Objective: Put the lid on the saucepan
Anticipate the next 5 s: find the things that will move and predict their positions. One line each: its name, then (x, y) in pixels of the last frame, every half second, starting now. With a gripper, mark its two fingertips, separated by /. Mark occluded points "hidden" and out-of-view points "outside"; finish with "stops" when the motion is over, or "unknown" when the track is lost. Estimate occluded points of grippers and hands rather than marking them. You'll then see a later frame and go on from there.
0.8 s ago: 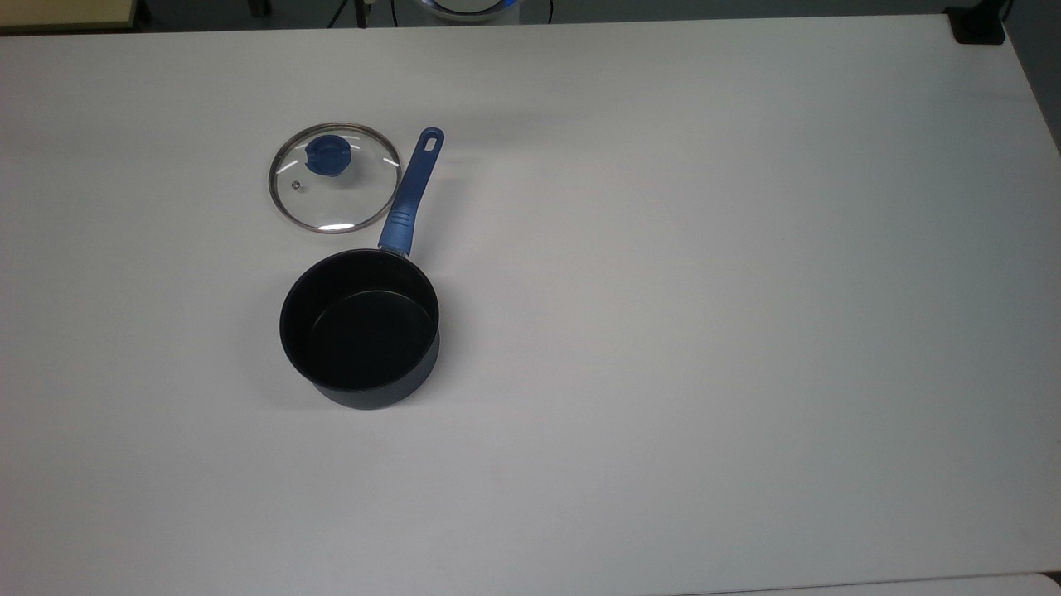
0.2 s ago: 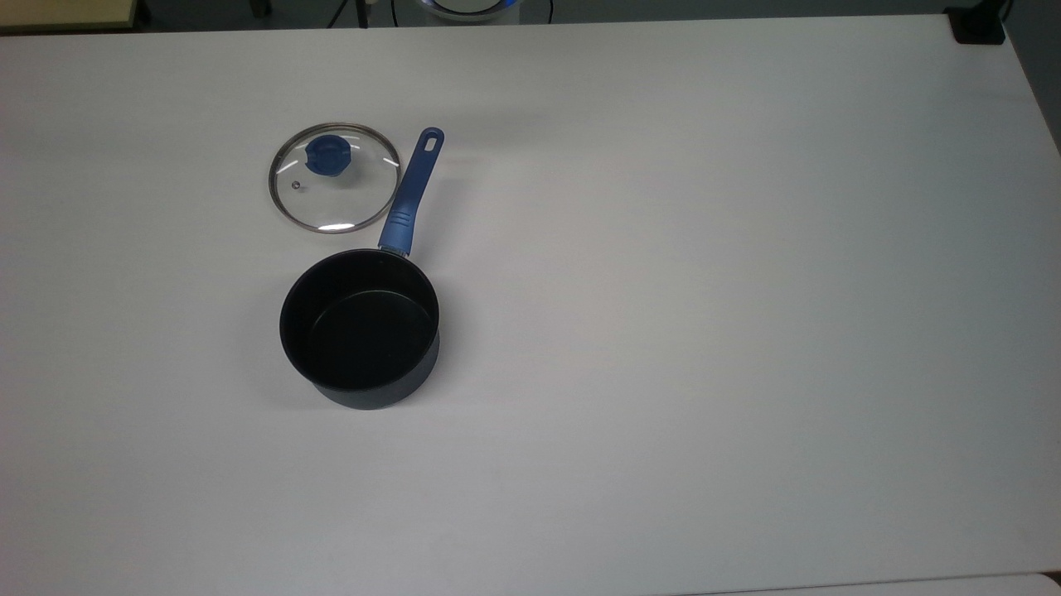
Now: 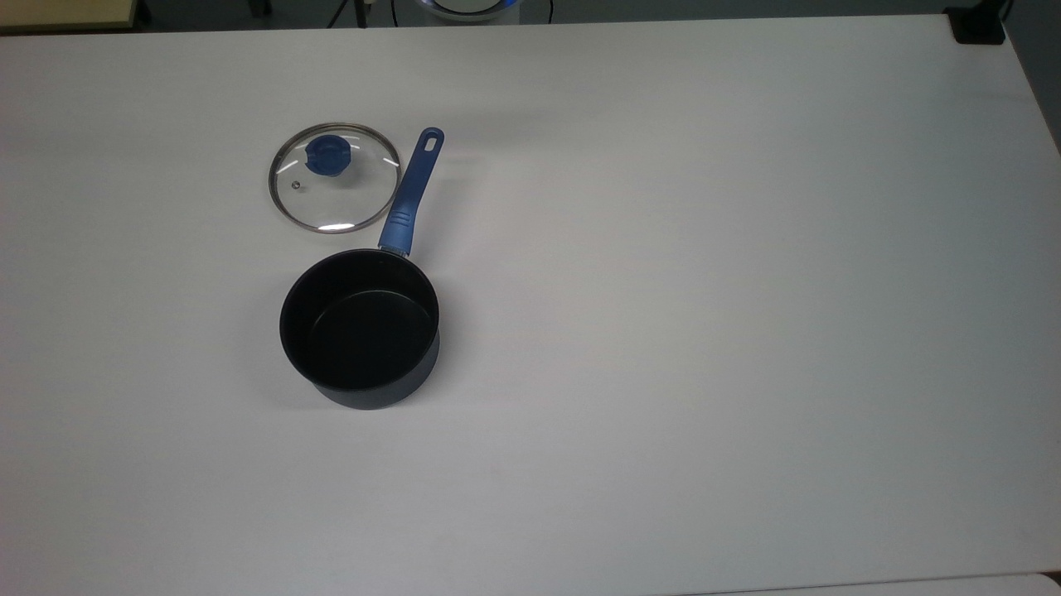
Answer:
glass lid with blue knob: (335, 175) (335, 175) (335, 175) (335, 175) (335, 175) (343, 175) (327, 159) (286, 171) (296, 249) (321, 297) (348, 311)
gripper: (260, 13)/(356, 21) (206, 7)/(299, 9) (237, 92)/(312, 95) (274, 136)/(342, 140) (303, 155)/(370, 161) (320, 171)/(359, 175) (301, 157)/(340, 162) (240, 150)/(287, 160) (264, 258)/(310, 271) (290, 288)/(336, 301) (321, 303)/(364, 317)

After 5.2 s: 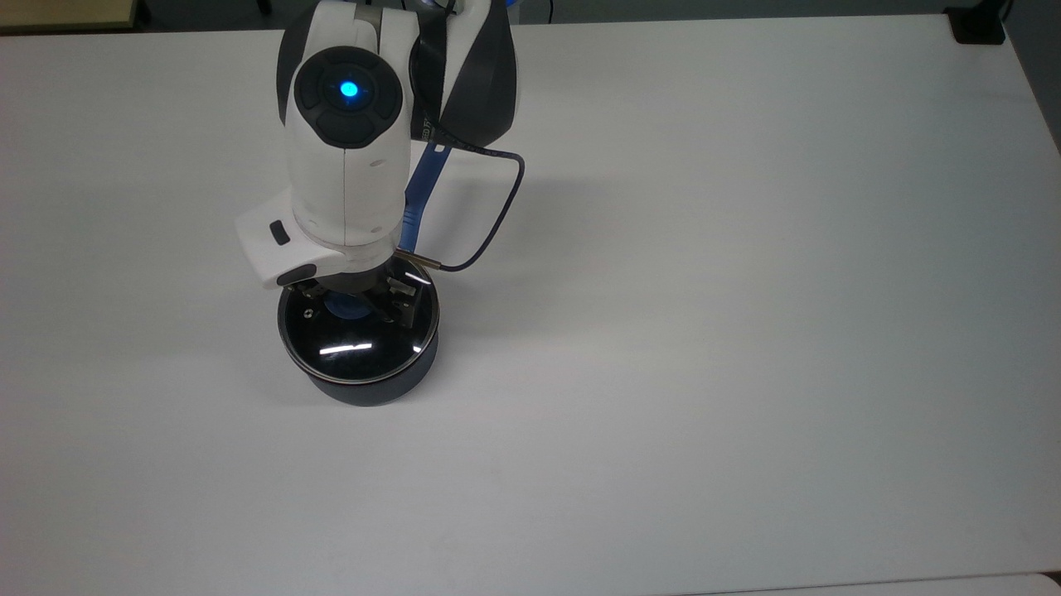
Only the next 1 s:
gripper: (328, 306)/(370, 320) (312, 298)/(383, 324) (247, 198)/(327, 241)

